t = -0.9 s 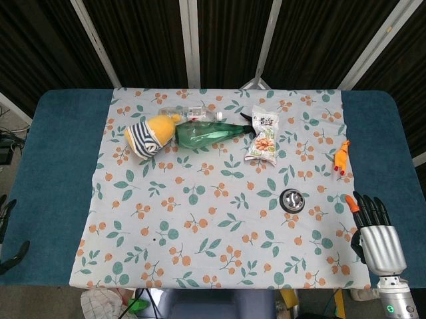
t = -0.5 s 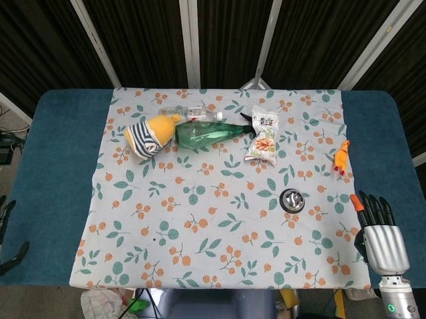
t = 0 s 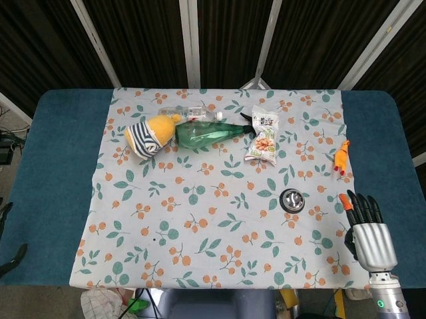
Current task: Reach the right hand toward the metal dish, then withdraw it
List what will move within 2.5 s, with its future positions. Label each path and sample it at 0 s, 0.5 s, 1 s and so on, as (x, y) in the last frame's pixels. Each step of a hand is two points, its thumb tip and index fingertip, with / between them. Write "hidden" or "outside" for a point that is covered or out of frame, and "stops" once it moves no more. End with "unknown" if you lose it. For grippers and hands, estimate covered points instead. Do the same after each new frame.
right robot hand: (355, 225)/(341, 195) (317, 208)/(302, 182) (295, 201)/(281, 178) (288, 202)/(275, 181) (290, 197)/(275, 173) (329, 214)/(313, 184)

